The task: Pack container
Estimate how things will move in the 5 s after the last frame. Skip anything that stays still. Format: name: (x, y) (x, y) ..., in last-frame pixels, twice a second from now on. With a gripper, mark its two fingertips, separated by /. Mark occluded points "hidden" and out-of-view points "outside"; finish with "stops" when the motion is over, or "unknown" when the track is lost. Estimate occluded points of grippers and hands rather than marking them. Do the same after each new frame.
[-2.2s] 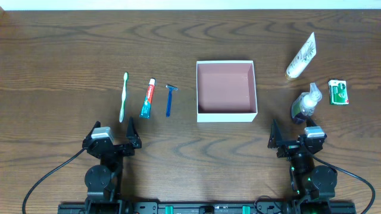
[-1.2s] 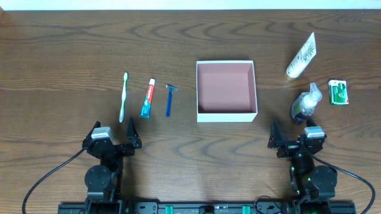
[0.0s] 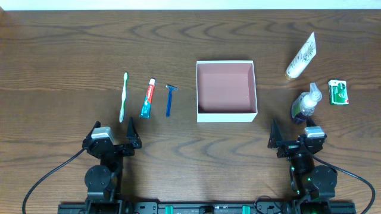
robot's left gripper: (100, 122)/(130, 119) (100, 122)/(130, 119) (114, 117)/(144, 121) (118, 94)/(150, 103) (115, 78)/(147, 81) (108, 78)/(137, 77) (102, 80)/(132, 79) (104, 90)/(132, 89) (106, 99)/(132, 97) stops

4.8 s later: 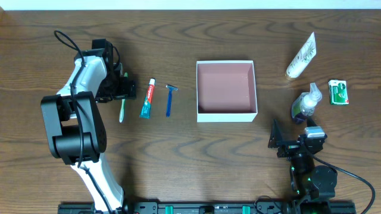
green and white toothbrush: (124, 97) (124, 97) (124, 97) (124, 97) (123, 97) (129, 59) (202, 65) (218, 80) (214, 85) (212, 88) (220, 94)
robot's left gripper: (107, 100)/(133, 98) (108, 102)/(134, 100) (109, 103)/(134, 101) (113, 102)/(131, 101) (122, 100)/(123, 100) (132, 63)/(132, 63) (202, 71)/(203, 71) (216, 80)/(217, 80) (212, 85)/(212, 85) (210, 88)/(211, 88) (208, 92)/(210, 93)

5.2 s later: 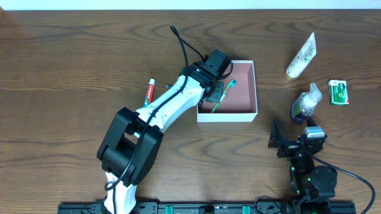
red and teal toothpaste tube: (148, 99) (148, 99) (148, 99) (148, 99) (148, 99) (148, 99) (148, 98) (148, 98) (148, 98) (148, 99) (154, 83)
robot's left gripper: (208, 92)/(211, 93) (210, 80)/(217, 82) (155, 66)/(165, 67) (134, 81)/(143, 81) (140, 92)/(149, 93) (141, 92)/(150, 93) (142, 95)/(151, 96) (144, 96)/(152, 97) (144, 96)/(152, 97) (146, 97)/(150, 98) (151, 83)/(154, 83)

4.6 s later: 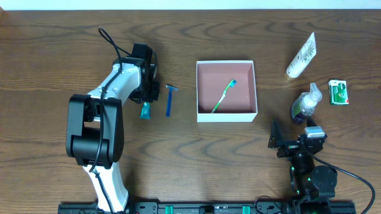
red and teal toothpaste tube: (148, 99) (155, 79) (215, 83) (217, 87) (214, 88) (208, 90) (206, 91) stops
robot's left gripper: (146, 98)/(150, 99) (156, 76)/(158, 76) (215, 80)/(218, 81) (218, 85)/(220, 86) (211, 83)/(214, 84) (204, 84)/(207, 84) (203, 84)/(209, 84) (207, 76)/(213, 76) (167, 81)/(176, 82) (159, 94)/(168, 95) (163, 101)/(171, 103)

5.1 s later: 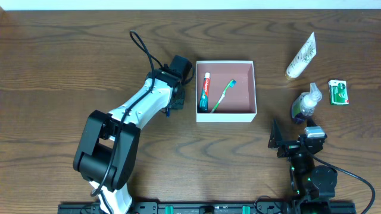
blue razor: (170, 100) (170, 100) (170, 100) (170, 100) (170, 100) (176, 77) hidden (217, 81) (214, 87) (212, 89) (211, 91)
robot's left gripper: (163, 100)/(171, 102) (163, 100)/(170, 100) (165, 101)/(173, 102) (167, 103)/(174, 104) (170, 103)/(171, 103) (172, 79)/(172, 79) (210, 71)/(211, 71) (216, 81)/(217, 82) (211, 87)/(212, 87) (205, 88)/(206, 88) (204, 87)/(207, 88)

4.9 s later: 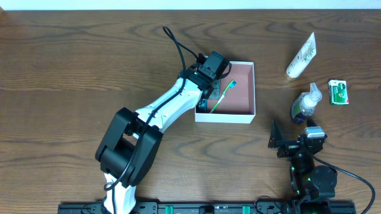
robot's left gripper: (205, 87)/(207, 88) (204, 87)/(208, 88) (206, 79)/(210, 79) (191, 81)/(197, 82) (191, 87)/(196, 88) (193, 90)/(198, 91) (195, 92)/(196, 92) (196, 91)/(197, 91) (196, 91)/(197, 91) (196, 91)/(197, 91) (194, 90)/(200, 90)

